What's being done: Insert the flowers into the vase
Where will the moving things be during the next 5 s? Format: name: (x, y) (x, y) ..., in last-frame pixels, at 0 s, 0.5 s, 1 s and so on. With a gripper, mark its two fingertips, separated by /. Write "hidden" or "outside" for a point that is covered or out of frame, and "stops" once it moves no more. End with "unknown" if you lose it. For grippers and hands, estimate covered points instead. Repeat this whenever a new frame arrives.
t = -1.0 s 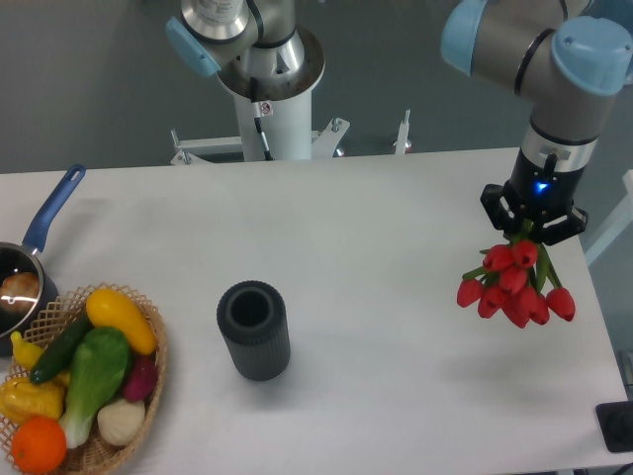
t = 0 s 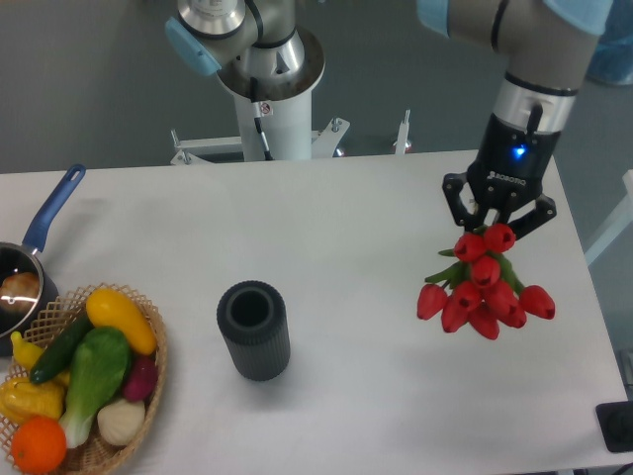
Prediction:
red tulip bouquet: (485, 277) (407, 274) (332, 258) (265, 251) (234, 253) (233, 260) (243, 277) (244, 290) (228, 295) (217, 300) (229, 294)
gripper: (476, 256)/(465, 253) (395, 271)/(382, 264) (323, 262)/(311, 251) (273, 264)/(263, 252) (232, 258)/(222, 245) (246, 265)/(235, 250) (253, 286)/(242, 271) (255, 298)/(244, 284) (243, 302)/(232, 286) (236, 308)/(222, 288) (254, 323)/(224, 280)

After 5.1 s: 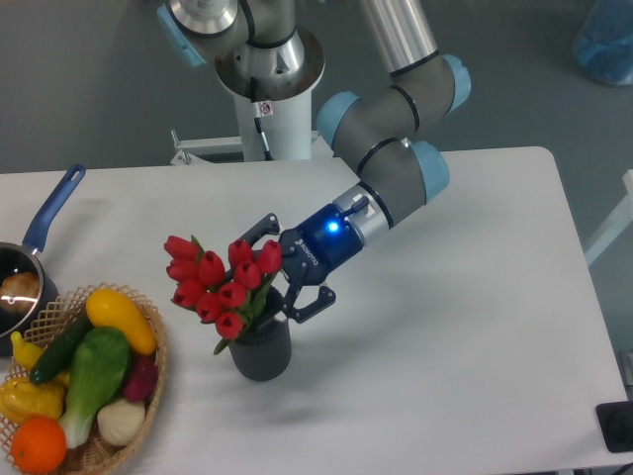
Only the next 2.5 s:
red tulip bouquet: (230, 293) (239, 283) (246, 277) (253, 271) stops
gripper: (258, 323)/(227, 280) (281, 324)/(242, 273) (312, 321)/(269, 274) (323, 302)/(278, 257) (367, 285)/(317, 246) (519, 263)/(458, 242)

